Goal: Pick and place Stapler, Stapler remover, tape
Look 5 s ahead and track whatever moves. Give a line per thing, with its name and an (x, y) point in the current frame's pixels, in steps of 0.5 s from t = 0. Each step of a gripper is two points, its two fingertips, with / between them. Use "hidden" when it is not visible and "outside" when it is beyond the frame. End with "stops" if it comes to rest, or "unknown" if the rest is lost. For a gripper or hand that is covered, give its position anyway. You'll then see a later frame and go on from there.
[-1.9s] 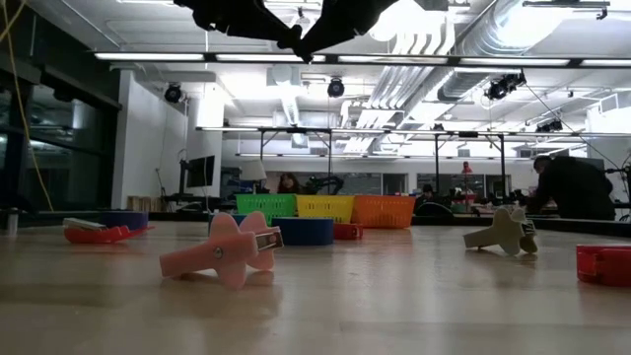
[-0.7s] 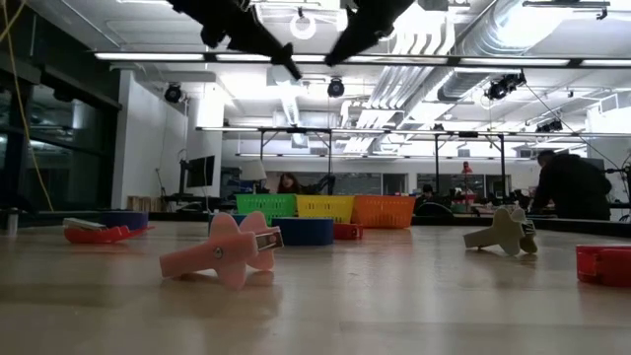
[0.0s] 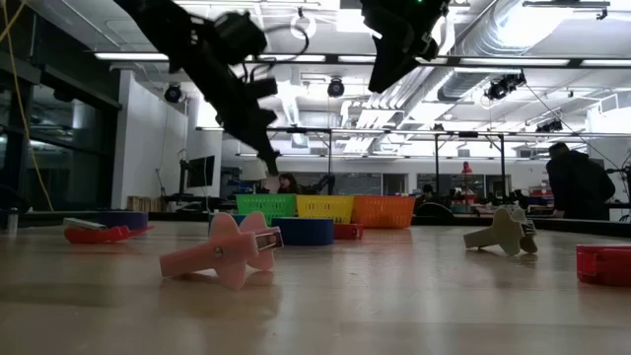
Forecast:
black staple remover: (269, 161) (262, 186) (262, 188) hidden hidden hidden hidden hidden hidden hidden hidden
robot's left gripper: (268, 154)/(272, 156) (261, 178)/(266, 179) (259, 177)/(270, 179) (261, 176)/(274, 178) (260, 175)/(277, 178) (273, 137)/(284, 136) (262, 96)/(268, 90) (251, 88)/(255, 82) (250, 90)/(254, 84) (249, 91)/(253, 85) (247, 94)/(250, 88)
robot's right gripper: (371, 91)/(377, 92) (374, 93)/(380, 94) (375, 94)/(380, 95) (374, 93)/(380, 95) (373, 93)/(379, 95) (351, 77)/(351, 84) (339, 76)/(334, 85) (326, 113)/(320, 121) (343, 193)/(328, 192) (324, 225)/(312, 222) (318, 236)/(311, 233)

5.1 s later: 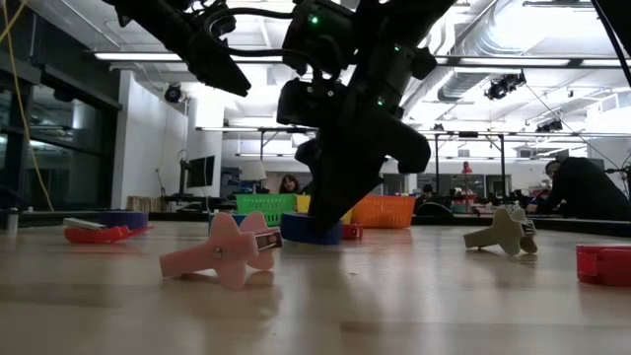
dark blue tape roll: (311, 229) (327, 183) (359, 131) (376, 143) (384, 176) (381, 190) (376, 190) (377, 203) (381, 210) hidden hidden
robot's right gripper: (317, 233)/(314, 232) (320, 175)/(320, 176) (350, 121)/(352, 122) (365, 138)/(366, 139) (386, 180)/(385, 180) (383, 193)/(383, 193) (375, 190)/(375, 190) (375, 202)/(375, 202) (380, 203)/(380, 203) (385, 205)/(385, 205) (383, 190)/(385, 193)

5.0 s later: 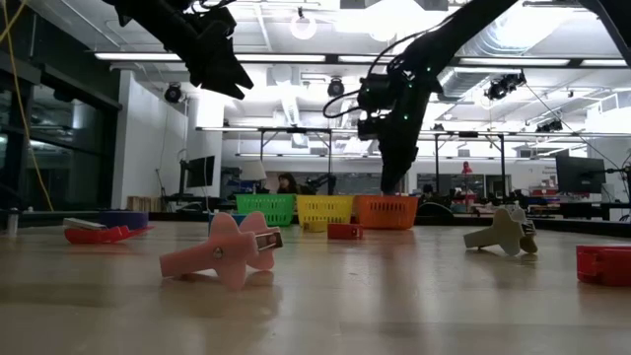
light blue tape roll: (230, 225) (230, 225) (230, 225) (230, 225) (230, 225) (230, 224) (248, 187) (290, 95) (323, 21) hidden hidden
robot's left gripper: (244, 97)/(252, 87) (244, 97)/(252, 87) (267, 130)/(260, 121) (255, 162)/(225, 164) (239, 214)/(199, 218) (226, 226)/(203, 229) (222, 224)/(219, 224) (319, 109)/(316, 109) outside outside outside
robot's right gripper: (383, 190)/(385, 193) (389, 161)/(396, 167) (407, 136)/(418, 144) (410, 130)/(420, 138) (409, 130)/(418, 138) (409, 131)/(418, 138) (407, 130)/(416, 137) (361, 96)/(366, 107) (347, 13)/(352, 23) outside outside

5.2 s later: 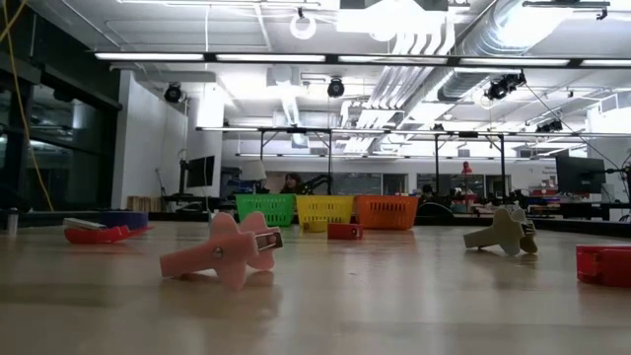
light blue tape roll: hidden hidden hidden hidden hidden (362, 40) (371, 92) (378, 146) (382, 177) (382, 191) (383, 197)
robot's right gripper: outside outside outside outside outside (350, 5)/(351, 5) (374, 88)/(375, 89) (388, 172)/(390, 172) (388, 179)/(389, 179) (385, 188)/(386, 189) (387, 198)/(389, 198)

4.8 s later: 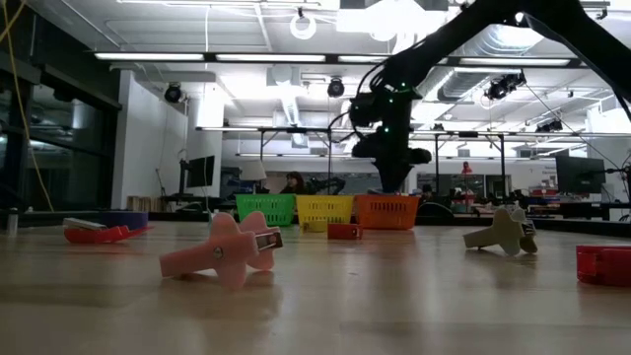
purple tape roll: (124, 222) (124, 222) (124, 222) (124, 222) (124, 222) (124, 222) (124, 222) (125, 222) (127, 222) (122, 222) (221, 173)
robot's left gripper: outside outside outside (262, 34)/(262, 26) (225, 104)/(225, 96) (188, 162)/(190, 160) (126, 199)/(137, 202) (115, 213)/(128, 216) (129, 214)/(136, 216) (120, 225)/(121, 225) (223, 174)/(223, 173)
robot's right gripper: (388, 197)/(390, 197) (391, 198)/(393, 198) (389, 198)/(398, 199) (381, 172)/(392, 175) (377, 111)/(385, 116) (389, 85)/(396, 89) (394, 87)/(399, 91) (394, 87)/(398, 91) (393, 87)/(399, 91) (391, 84)/(396, 90) (380, 75)/(384, 82)

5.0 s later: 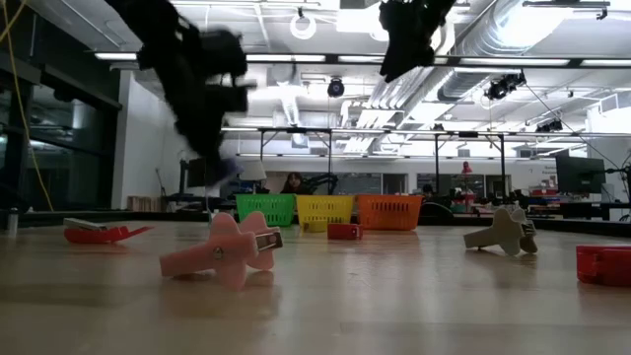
purple tape roll: (221, 173) hidden hidden hidden hidden hidden (333, 37) (363, 96) (341, 119) (317, 131) (335, 148)
robot's left gripper: (223, 174)/(223, 173) outside outside outside outside outside outside outside outside stops
robot's right gripper: (380, 75)/(384, 82) (326, 11)/(328, 22) outside outside outside outside (338, 41)/(339, 41) (364, 96)/(364, 95) (342, 118)/(342, 116) (314, 118)/(315, 118) (336, 145)/(337, 144)

